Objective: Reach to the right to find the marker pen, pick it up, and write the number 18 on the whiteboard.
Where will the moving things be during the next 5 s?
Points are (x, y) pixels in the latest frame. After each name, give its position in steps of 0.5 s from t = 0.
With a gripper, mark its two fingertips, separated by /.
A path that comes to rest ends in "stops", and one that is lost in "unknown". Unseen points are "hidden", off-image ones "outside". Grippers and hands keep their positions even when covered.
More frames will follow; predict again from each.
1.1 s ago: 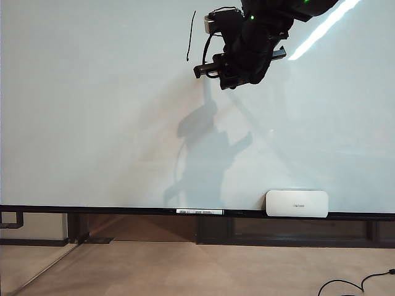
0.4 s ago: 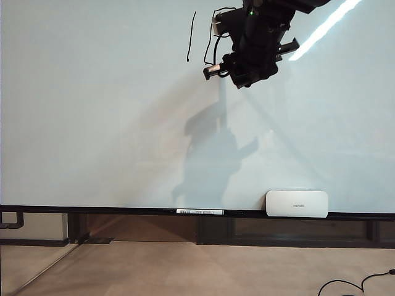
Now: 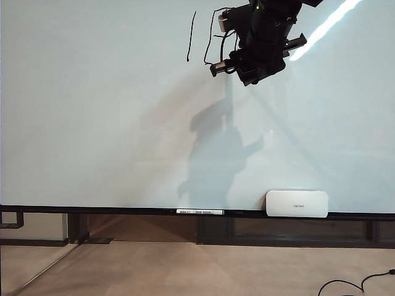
robot's right gripper: (247, 84)/(253, 82) (253, 84)/(259, 82) (270, 27)/(276, 25) outside outside outside outside outside outside outside outside

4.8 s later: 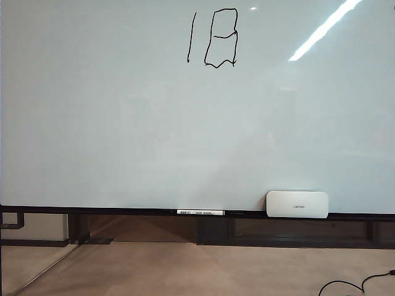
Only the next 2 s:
marker pen: hidden (393, 66) (393, 70) (393, 76) (393, 81)

